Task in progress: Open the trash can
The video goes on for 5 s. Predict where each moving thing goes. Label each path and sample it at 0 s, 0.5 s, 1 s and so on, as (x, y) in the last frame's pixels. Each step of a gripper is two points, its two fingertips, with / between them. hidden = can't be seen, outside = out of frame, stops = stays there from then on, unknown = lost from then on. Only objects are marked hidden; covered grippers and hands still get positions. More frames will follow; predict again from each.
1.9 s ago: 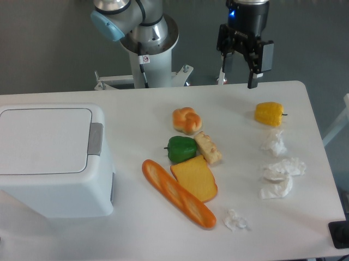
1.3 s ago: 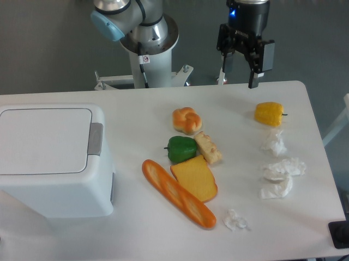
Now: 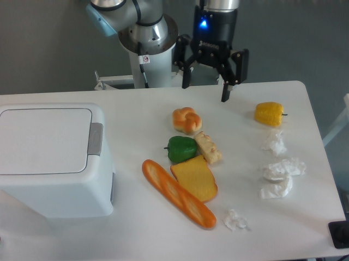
gripper: (224, 101)/(187, 88) (198, 110)/(160, 98) (183, 120)/(142, 113) (170, 133)/(129, 131) (158, 139)/(118, 136) (153, 142)/(115, 139) (150, 145)/(112, 142) (144, 149)/(106, 146) (142, 151)/(104, 148) stops

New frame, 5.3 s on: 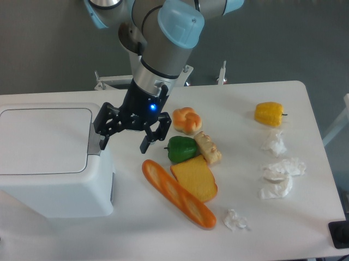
white trash can lid: (44, 141) (44, 141) (44, 141) (44, 141) (43, 141) (43, 141) (43, 140) (18, 124) (4, 128) (2, 130) (2, 130)
gripper: (141, 151)/(103, 147) (141, 150)/(103, 147) (140, 150)/(103, 147) (140, 150)/(103, 147) (141, 150)/(103, 147) (139, 150)/(102, 146) (139, 150)/(102, 146) (139, 150)/(102, 146) (139, 150)/(102, 146) (145, 150)/(105, 144) (150, 145)/(108, 131)

